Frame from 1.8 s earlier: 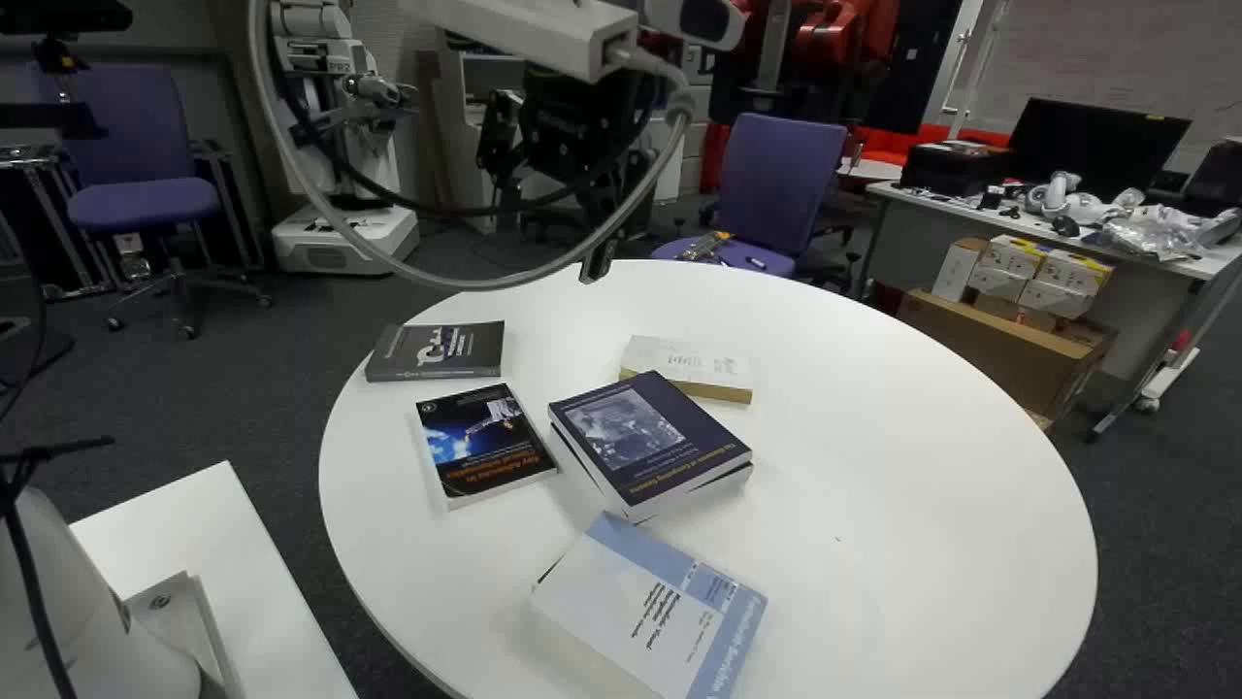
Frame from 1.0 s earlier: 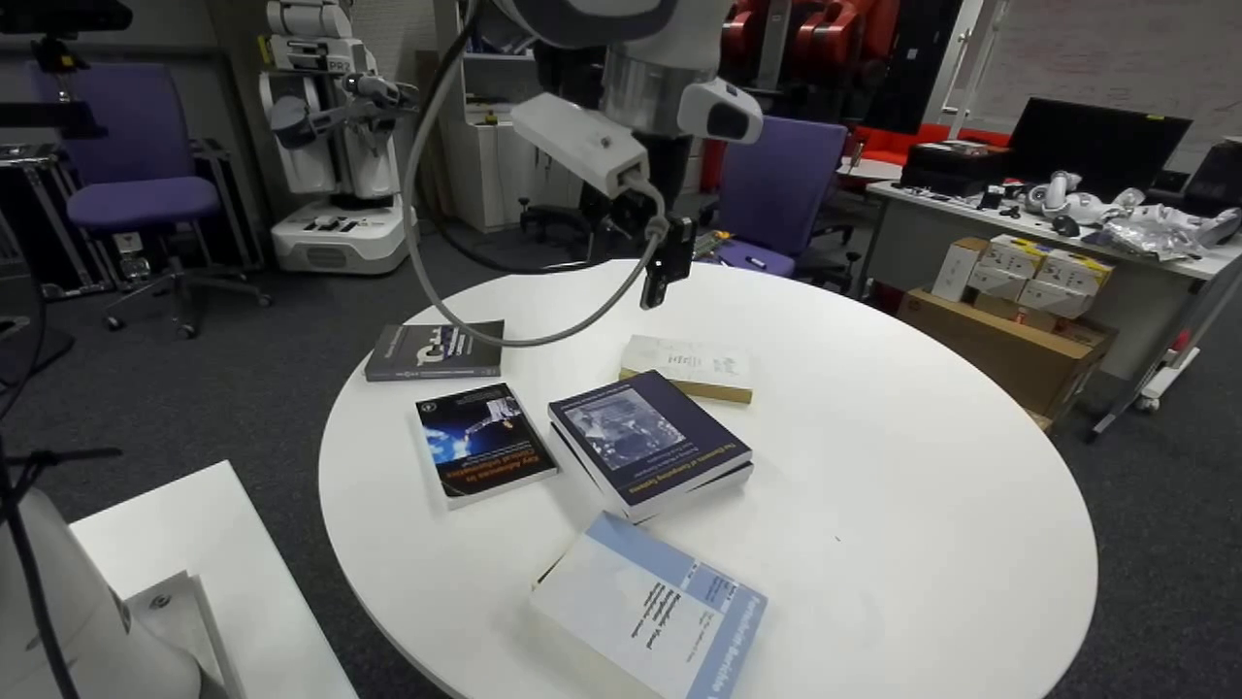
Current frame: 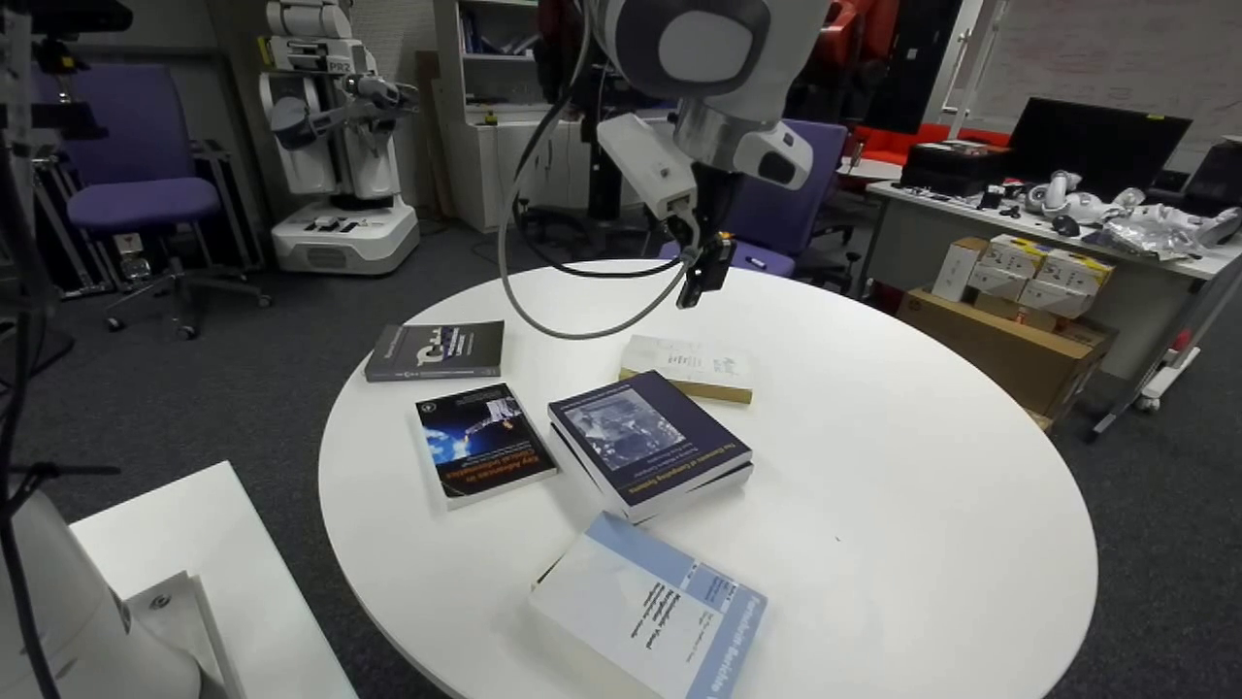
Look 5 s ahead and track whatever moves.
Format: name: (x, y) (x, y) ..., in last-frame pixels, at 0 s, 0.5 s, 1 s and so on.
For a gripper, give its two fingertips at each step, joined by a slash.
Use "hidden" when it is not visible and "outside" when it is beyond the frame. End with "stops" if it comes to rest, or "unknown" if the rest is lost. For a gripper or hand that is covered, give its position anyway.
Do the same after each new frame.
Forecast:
gripper: (687, 309)/(654, 263) (701, 329)/(671, 285) (726, 381)/(709, 339) (739, 379)/(727, 340) (747, 379)/(736, 339) (740, 394)/(730, 354) (737, 417)/(729, 377) (745, 418)/(741, 379) (749, 415)/(747, 375) (743, 409)/(742, 369) (739, 402)/(738, 373)

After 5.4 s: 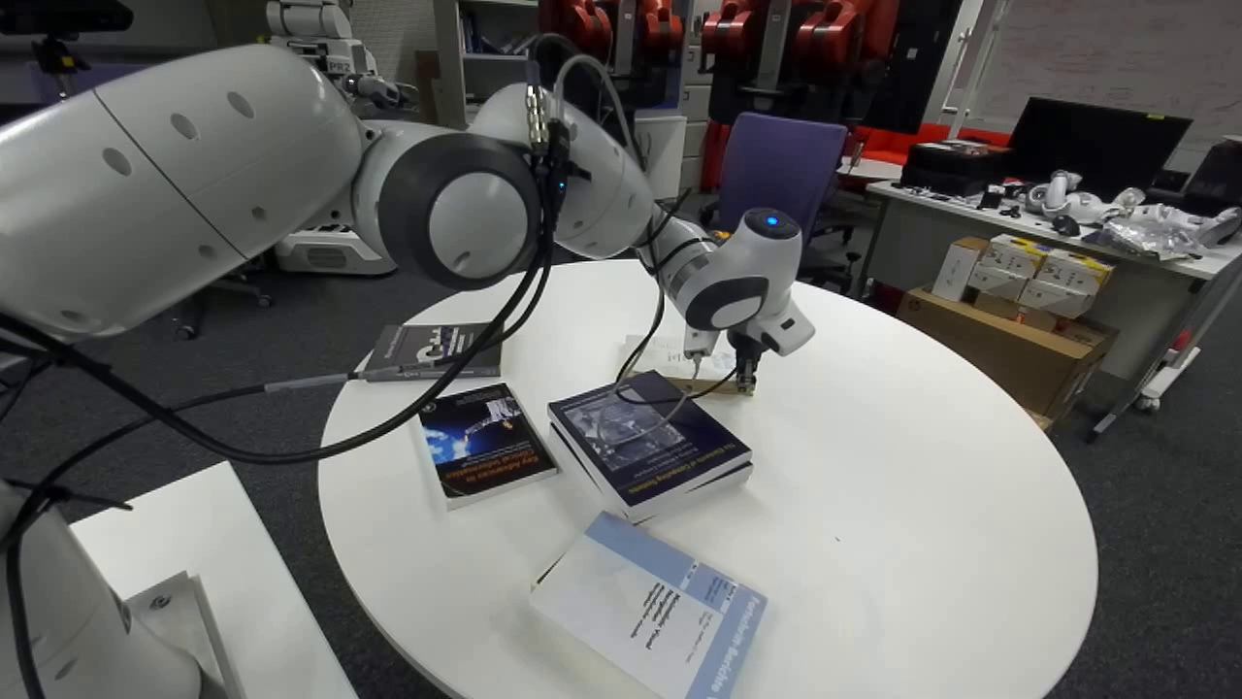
gripper: (743, 390)/(742, 378) (744, 383)/(744, 377) (754, 351)/(754, 350) (762, 327)/(762, 326) (758, 323)/(758, 322) (750, 345)/(750, 344) (730, 402)/(730, 401) (734, 408)/(737, 392) (743, 403)/(752, 369) (748, 398)/(757, 363) (756, 395)/(765, 358)

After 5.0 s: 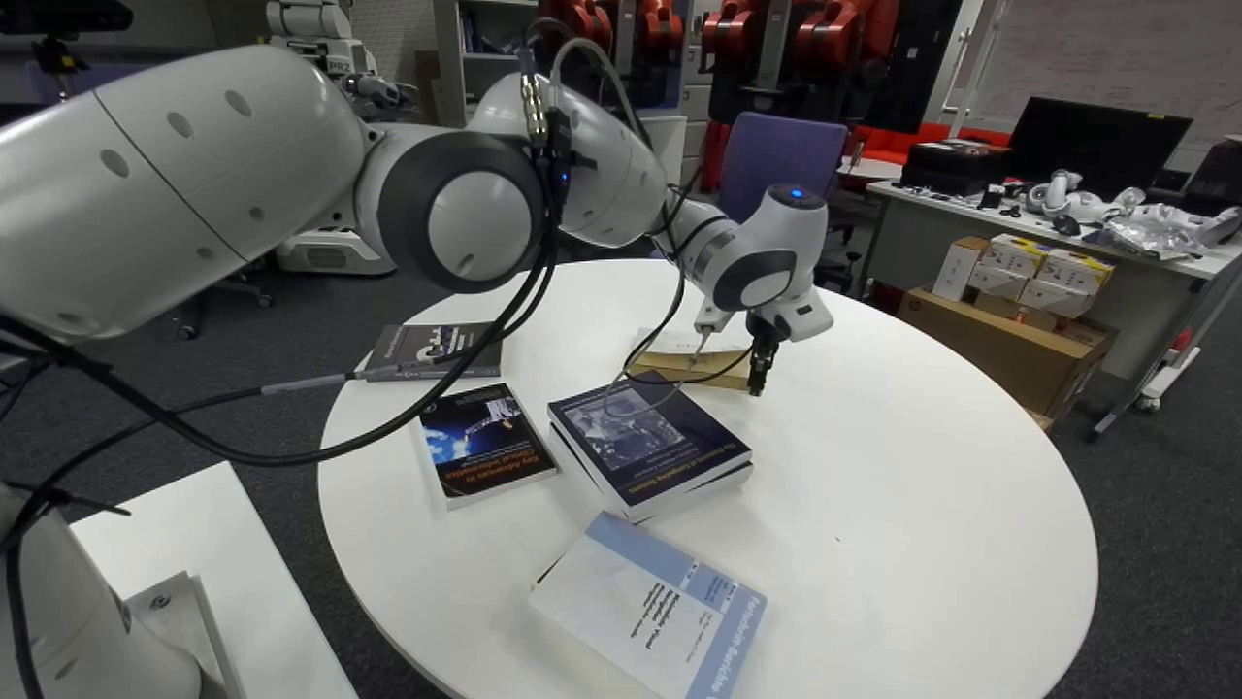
gripper: (756, 395)/(765, 358) (760, 393)/(769, 356) (760, 395)/(767, 357) (741, 399)/(742, 360) (739, 405)/(739, 366) (743, 399)/(742, 363) (744, 387)/(744, 372) (750, 379)/(749, 375) (781, 381)/(781, 380) (782, 384)/(782, 383) (716, 370)/(716, 369)

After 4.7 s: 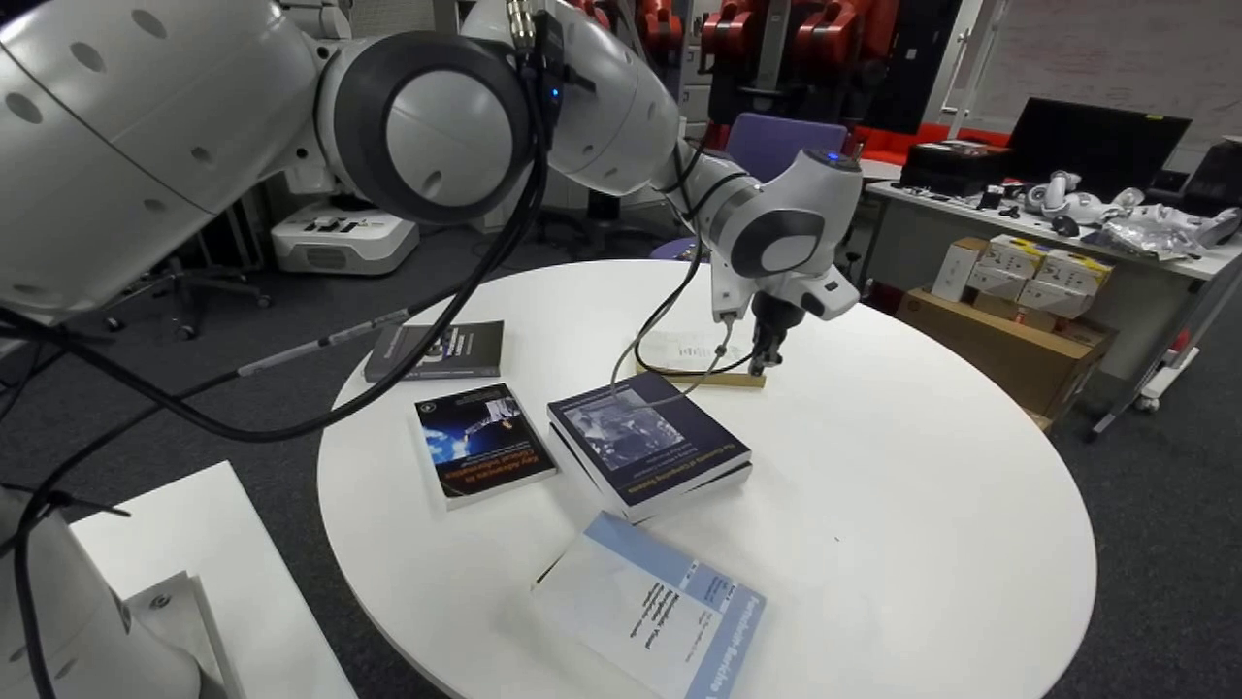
gripper: (756, 376)/(756, 376) (690, 367)/(690, 367) (684, 371)/(678, 354) (701, 375)/(690, 344) (706, 391)/(696, 359) (718, 391)/(710, 357) (725, 391)/(720, 356) (725, 387)/(722, 358) (733, 375)/(732, 368) (764, 326)/(763, 325) (743, 342)/(729, 325)

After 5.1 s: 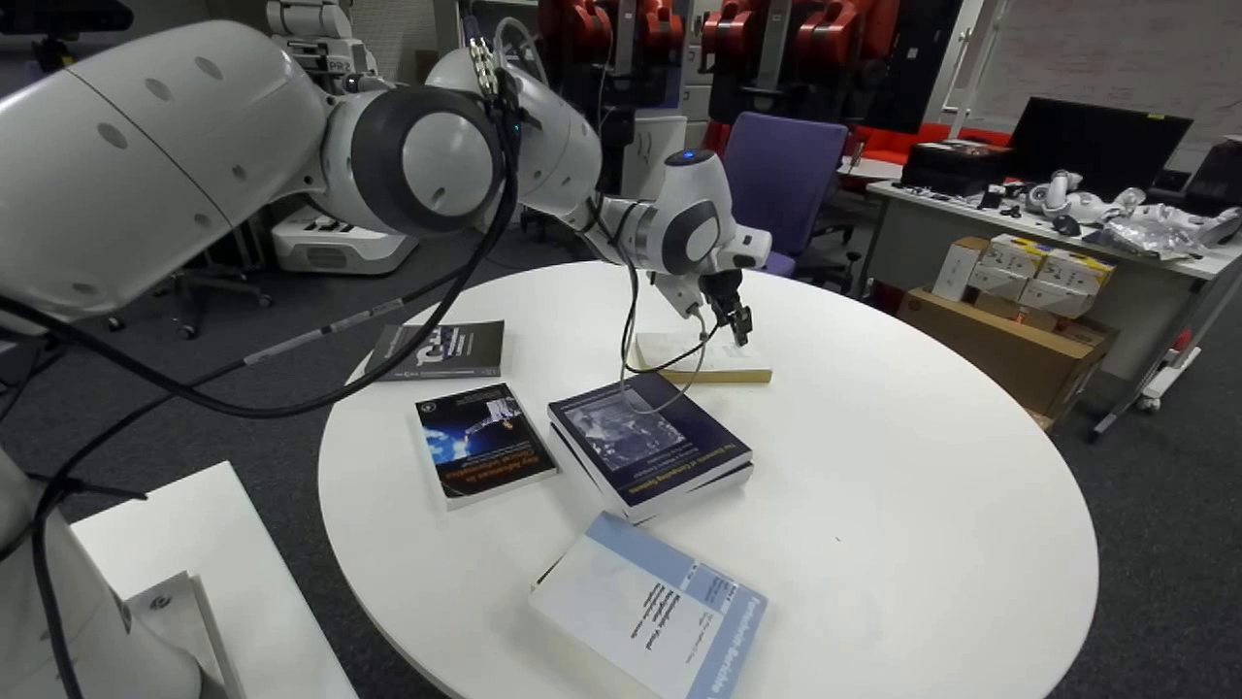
gripper: (743, 343)/(726, 325) (753, 317)/(717, 307) (713, 317)/(672, 318) (688, 331)/(645, 336) (690, 334)/(647, 339) (695, 344)/(652, 350) (681, 333)/(638, 339) (667, 339)/(624, 347) (667, 344)/(625, 355) (669, 351)/(627, 362) (666, 362)/(635, 370)

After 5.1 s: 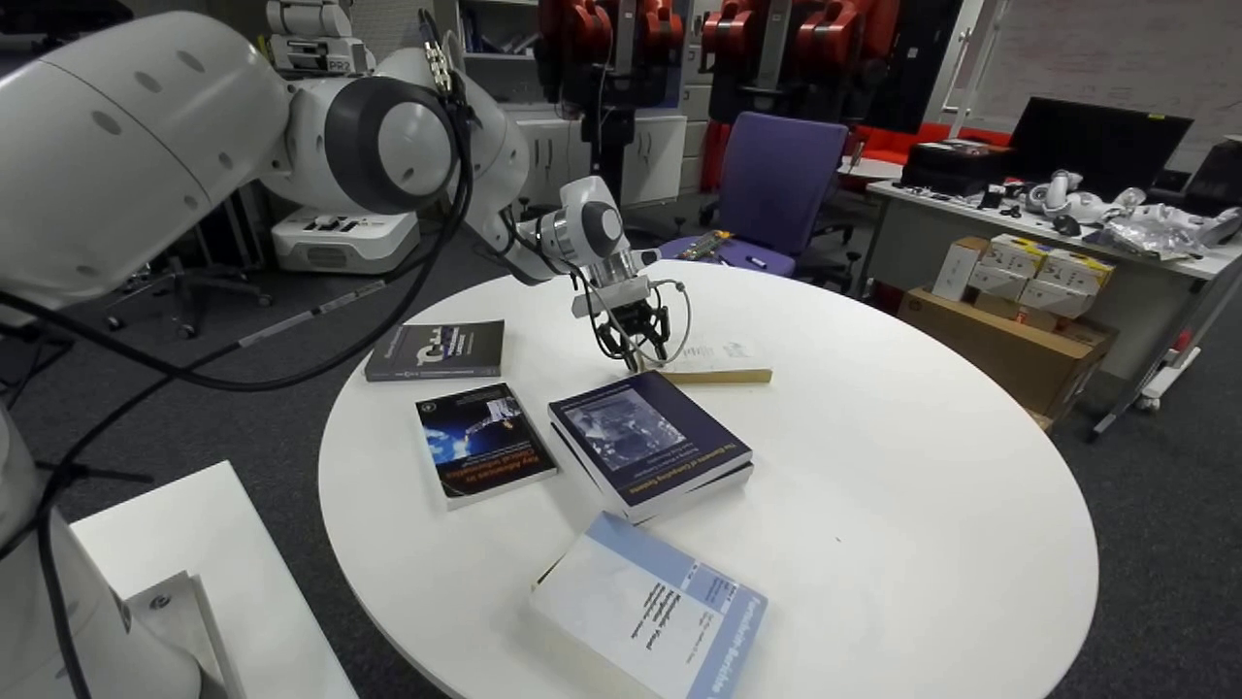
white paperback book with yellowed pages: (702, 357) (708, 358) (713, 359) (716, 359) (716, 359) (716, 359) (716, 359) (716, 359) (721, 359) (732, 359) (734, 359)
gripper: (664, 362)/(637, 370) (656, 361)/(650, 362) (651, 357)/(651, 358) (658, 340)/(658, 340) (661, 320)/(661, 321) (669, 326)/(650, 340) (679, 329)/(642, 353) (683, 336)/(645, 359) (685, 344)/(660, 359) (677, 352)/(675, 354) (677, 350)/(677, 350)

